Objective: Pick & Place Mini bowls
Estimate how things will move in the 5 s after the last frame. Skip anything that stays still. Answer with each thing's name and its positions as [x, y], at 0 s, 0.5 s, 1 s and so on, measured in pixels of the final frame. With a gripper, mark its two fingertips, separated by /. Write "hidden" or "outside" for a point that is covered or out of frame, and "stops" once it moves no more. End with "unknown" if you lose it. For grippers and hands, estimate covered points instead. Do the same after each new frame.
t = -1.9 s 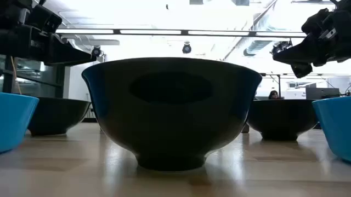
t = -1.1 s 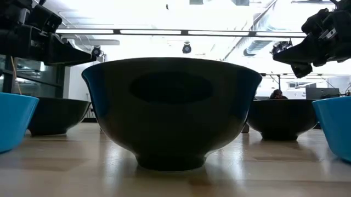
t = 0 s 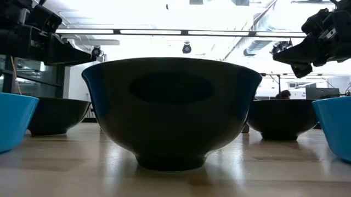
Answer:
robot's left gripper: [93, 61]/[87, 60] [93, 61]/[87, 60] [93, 61]/[87, 60] [93, 61]/[87, 60] [93, 61]/[87, 60] [94, 60]/[90, 58] [95, 39]/[91, 35] [82, 48]/[77, 41] [72, 72]/[73, 61] [53, 97]/[54, 88] [55, 86]/[54, 80]

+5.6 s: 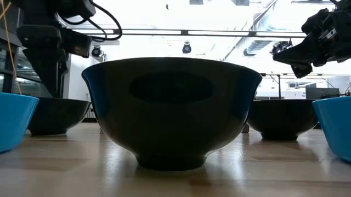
dark ceramic bowl: [52, 115] [52, 115] [50, 115] [48, 115] [47, 112] [47, 84] [47, 51] [65, 32] [98, 23] [123, 31] [133, 44]
robot's left gripper: [55, 97]/[50, 90] [40, 109]/[43, 106] [28, 118]/[34, 115] [28, 118]/[29, 117] [33, 108]/[33, 108] [39, 90]/[40, 90] [39, 61]/[39, 61] [54, 41]/[55, 40] [98, 33]/[98, 33] [124, 41]/[124, 41] [137, 56]/[138, 56]

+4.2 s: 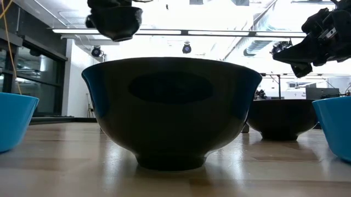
dark ceramic bowl: [116, 23] [127, 36] [137, 49] [146, 60] [147, 61] stops
robot's left gripper: [111, 35]/[111, 35] [129, 47]/[129, 47] [138, 59]/[138, 59] [139, 68]/[139, 68] [140, 69]/[141, 69] [142, 70]/[142, 70] [142, 70]/[142, 69] [142, 73]/[144, 70] [145, 73]/[146, 70] [153, 65]/[154, 62] [158, 54]/[160, 48]

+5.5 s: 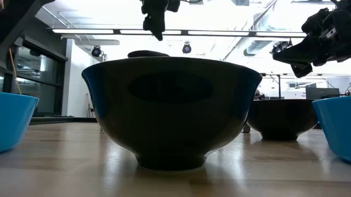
blue plastic bowl: [7, 121] [7, 121] [7, 121] [7, 121] [7, 121] [7, 121] [7, 121] [7, 110] [8, 83] [9, 55] [46, 16]
robot's left gripper: [159, 39]/[160, 30] [156, 6]/outside outside outside [60, 11]/outside outside outside outside outside outside [45, 18]/[45, 17]

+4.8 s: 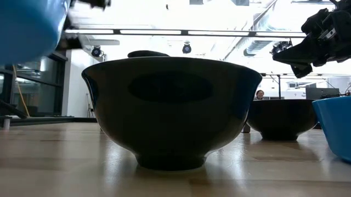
blue plastic bowl: [22, 23] [94, 2] [133, 1] hidden hidden hidden hidden [195, 12] [196, 18] stops
robot's left gripper: [11, 39]/[10, 39] outside outside outside outside outside outside [183, 5]/[183, 5] [186, 16]/[186, 16] [187, 18]/[187, 18] [188, 16]/[188, 16]
robot's right gripper: [273, 58]/[273, 58] [273, 58]/[273, 58] [273, 58]/[273, 58] [273, 58]/[273, 58] [274, 50]/[274, 50] [277, 39]/[277, 39] [269, 23]/[269, 23] [241, 17]/[241, 17] [222, 31]/[225, 33] [214, 19]/[221, 19] [212, 11]/[219, 12]

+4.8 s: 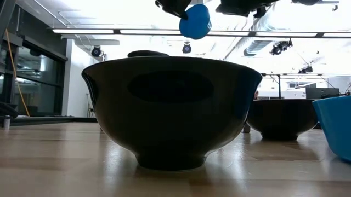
blue plastic bowl: [195, 22] [199, 16] [201, 15] [201, 15] [205, 16] [202, 22] [209, 22] [214, 24] [212, 35] [206, 48] [202, 51]
robot's left gripper: [187, 18]/[187, 18] [189, 12]/[189, 12] [191, 11]/[191, 11] [191, 11]/[191, 11] [192, 11]/[193, 12] [197, 5]/[199, 9] outside/[188, 1] outside/[165, 1] [163, 5]/[159, 4] [159, 17]/[153, 15] [160, 15]/[155, 14]
robot's right gripper: [214, 11]/[221, 12] [207, 13]/[213, 13] [210, 14]/[217, 13] [213, 15]/[218, 14] [217, 15]/[217, 15] [214, 18]/[214, 18] [221, 26]/[221, 26] [220, 23]/[220, 23] [216, 41]/[216, 41] [210, 56]/[210, 56] [213, 56]/[213, 56]

